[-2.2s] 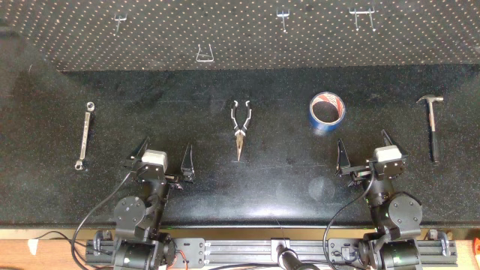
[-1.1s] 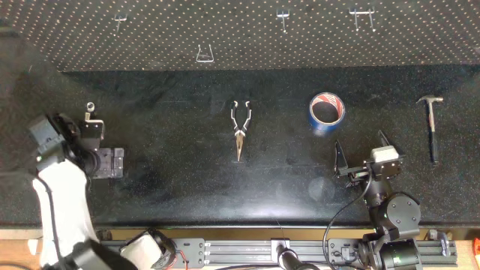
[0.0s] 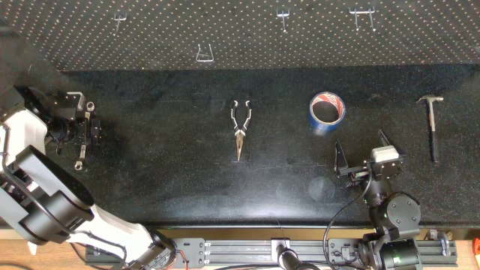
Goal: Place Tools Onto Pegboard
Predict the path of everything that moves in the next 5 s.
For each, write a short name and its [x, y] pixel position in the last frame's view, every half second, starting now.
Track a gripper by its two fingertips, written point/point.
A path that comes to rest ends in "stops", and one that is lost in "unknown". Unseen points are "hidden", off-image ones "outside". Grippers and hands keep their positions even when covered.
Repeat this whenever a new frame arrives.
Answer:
silver ring wrench: [85, 136] [82, 134] [92, 122] [114, 93] [121, 72] [123, 66] [125, 60] [129, 52] [133, 43] stops
left gripper: [78, 131]/[100, 133] [78, 129]/[90, 130] [89, 118]/[96, 118] [111, 92]/[118, 91] [118, 73]/[126, 72] [120, 67]/[127, 65] [121, 60]/[129, 59] [120, 75]/[141, 69] [119, 94]/[156, 84] [196, 124]/[235, 124] [222, 111]/[257, 111]

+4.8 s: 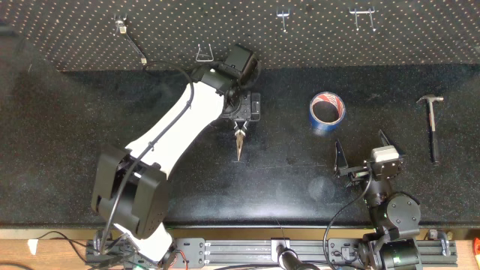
needle-nose pliers: [240, 129] [240, 129] [240, 129] [240, 129] [241, 129] [231, 109] [206, 70] [191, 51] [192, 40] [196, 43] [200, 50]
left gripper: [221, 110]/[256, 110] [223, 114]/[258, 114] [227, 114]/[260, 114] [230, 115]/[257, 115] [234, 116]/[252, 116] [222, 93]/[242, 93] [194, 51]/[217, 50] [178, 32]/[202, 29] [180, 22]/[203, 19] [181, 22]/[205, 19] [176, 24]/[207, 20]

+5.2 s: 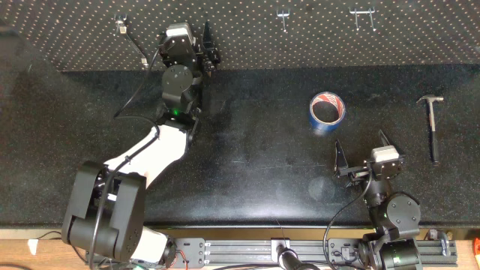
blue tape roll: [327, 112] [327, 112] [327, 112] [327, 112] [327, 112] [327, 112] [327, 112] [327, 112] [320, 99] [303, 63] [287, 27]
left gripper: [175, 25]/[207, 20] [130, 32]/[170, 26] [111, 96]/[153, 87] [122, 136]/[162, 127] [132, 139]/[171, 133] stops
right gripper: [336, 139]/[379, 130] [336, 139]/[379, 130] [336, 139]/[379, 130] [336, 139]/[379, 130] [336, 139]/[379, 130] [338, 129]/[381, 121] [324, 114]/[365, 109] [303, 110]/[337, 106] [300, 104]/[323, 99] [284, 72]/[300, 68] [269, 40]/[277, 38]

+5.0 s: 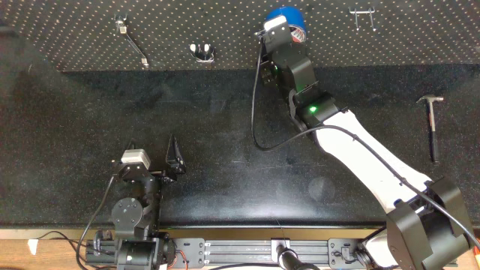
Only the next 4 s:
claw hammer: [432, 127] [432, 127] [432, 127] [430, 127] [408, 98] [381, 62] [360, 33] stops
right gripper: [269, 40]/[277, 38] [342, 118]/[381, 113] [412, 138]/[439, 138] [426, 139]/[437, 138] [400, 127]/[418, 121] [366, 113]/[396, 101] [339, 110]/[379, 94] [341, 140]/[383, 130] [350, 134]/[393, 130]

